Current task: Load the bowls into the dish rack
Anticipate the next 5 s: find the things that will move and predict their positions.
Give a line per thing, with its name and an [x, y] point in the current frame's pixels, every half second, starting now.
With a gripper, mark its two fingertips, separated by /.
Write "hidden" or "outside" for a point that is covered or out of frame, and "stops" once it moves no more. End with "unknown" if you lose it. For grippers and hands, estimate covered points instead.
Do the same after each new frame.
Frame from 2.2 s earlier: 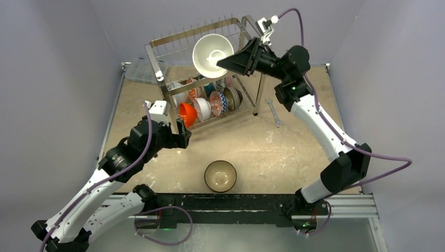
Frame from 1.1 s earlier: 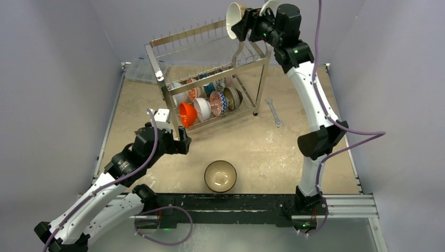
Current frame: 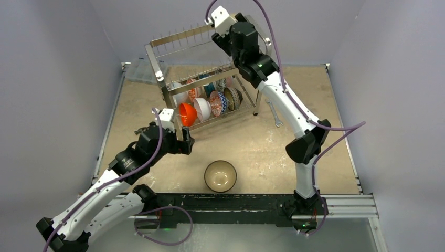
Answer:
cream floral bowl: [230, 31] [229, 34] hidden hidden [221, 44] stops
brown glazed bowl: [220, 176] [220, 176] [220, 176] [220, 176] [220, 176] [220, 176] [218, 175] [219, 145] [221, 101] [217, 56] [193, 44]
robot's left gripper: [173, 136]/[194, 139] [173, 135]/[194, 139] [173, 135]/[194, 139] [175, 136]/[196, 140] [194, 150]/[208, 155] [204, 166]/[214, 171] [209, 169]/[210, 170] [216, 148]/[217, 148] [224, 94]/[225, 94] [203, 50]/[205, 50] [173, 38]/[174, 38]
robot's right gripper: [230, 37]/[244, 25] [229, 40]/[242, 28] [227, 40]/[246, 24] [220, 32]/[244, 16] [224, 53]/[244, 41] [237, 51]/[256, 39] [234, 58]/[252, 47] [232, 63]/[247, 53] [236, 57]/[250, 48] [229, 45]/[242, 37] [215, 47]/[221, 44]

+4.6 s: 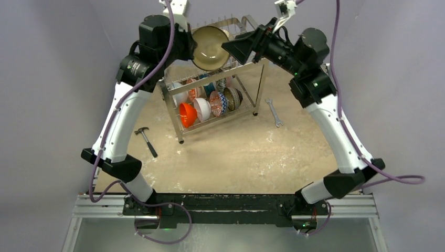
brown glazed bowl: [210, 48] [193, 44] [195, 47] [182, 51] [181, 55] [177, 57] [170, 54] [172, 56] hidden [172, 56] [172, 55]
robot's left gripper: [195, 43]/[196, 43] [170, 36]/[171, 37] [175, 37]/[177, 38] [163, 38]/[164, 38] [170, 41]/[170, 42] [177, 48]/[180, 52] [178, 53]/[188, 64] [184, 45]/[208, 58] [151, 37]/[179, 40] [124, 50]/[147, 44] [132, 51]/[153, 47]
robot's right gripper: [224, 43]/[236, 36] [215, 48]/[219, 45] [215, 50]/[218, 48] [221, 52]/[225, 49] [223, 56]/[228, 53] [229, 56]/[234, 53] [232, 58]/[237, 55] [230, 36]/[237, 27] [207, 55]/[216, 46] [177, 67]/[183, 53] [171, 69]/[180, 55]

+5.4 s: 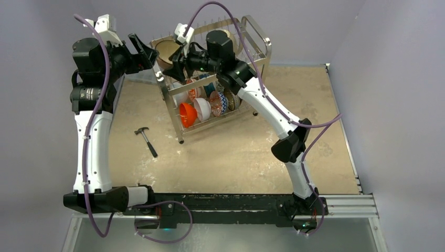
brown glazed bowl: [172, 55] [172, 54] [181, 57] [175, 56] [175, 58] [178, 57] [184, 52] [187, 49] [187, 52] [188, 53] [192, 53]
robot's left gripper: [138, 55]/[157, 51] [140, 52]/[159, 49] [141, 48]/[159, 46] [143, 43]/[160, 45] [146, 43]/[162, 44] [166, 40]/[175, 41] [174, 39]/[181, 40] [178, 39]/[185, 40] [189, 37]/[195, 38] [189, 33]/[196, 34] [184, 35]/[193, 36]
robot's right gripper: [163, 72]/[168, 60] [162, 65]/[163, 65] [174, 57]/[174, 57] [172, 52]/[172, 52] [174, 51]/[174, 51] [176, 49]/[176, 50] [186, 48]/[186, 48] [187, 47]/[187, 47] [188, 50]/[188, 50] [189, 50]/[190, 50] [195, 49]/[195, 49]

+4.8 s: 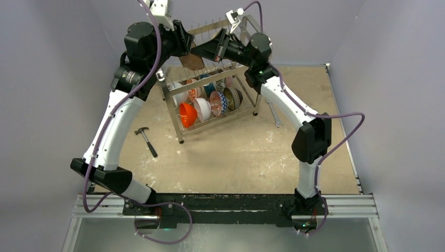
brown glazed bowl: [190, 53] [195, 53] [201, 52] [200, 53] [196, 54] [191, 55] [190, 56] [193, 56] [196, 55] [198, 54] [193, 52]
robot's left gripper: [185, 35]/[194, 36] [175, 38]/[196, 39] [176, 54]/[195, 44] [191, 61]/[207, 51] [175, 53]/[197, 51] [153, 49]/[179, 46] [174, 53]/[194, 42] [176, 51]/[192, 35] [185, 57]/[201, 41] [190, 57]/[199, 45] [187, 56]/[197, 45]
robot's right gripper: [193, 50]/[193, 50] [201, 49]/[201, 49] [203, 48]/[203, 48] [205, 48]/[205, 48] [196, 48]/[196, 48] [185, 53]/[186, 53] [186, 53]/[186, 53] [187, 53]/[187, 53] [189, 51]/[189, 51] [189, 54]/[190, 53] [197, 54]/[201, 47]

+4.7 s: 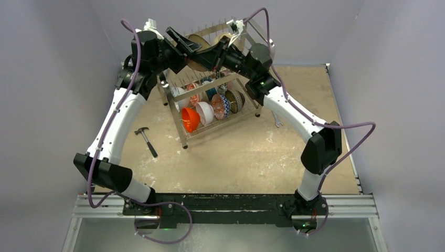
brown glazed bowl: [198, 53] [190, 51] [182, 50] [176, 56] [185, 59] [188, 59] hidden [202, 62] stops
robot's left gripper: [190, 57]/[199, 45] [179, 53]/[191, 43] [170, 47]/[188, 43] [165, 50]/[185, 52] [182, 53]/[200, 60] [185, 44]/[212, 52] [188, 46]/[216, 51] [115, 62]/[145, 51] [128, 122]/[151, 110] [141, 135]/[159, 122] [130, 141]/[148, 129]
robot's right gripper: [191, 56]/[192, 55] [205, 52]/[210, 44] [216, 55]/[222, 49] [222, 55]/[228, 50] [223, 57]/[230, 52] [227, 55]/[234, 51] [231, 54]/[240, 49] [273, 46]/[285, 47] [293, 84]/[305, 91] [296, 105]/[311, 112] [304, 116]/[321, 123]

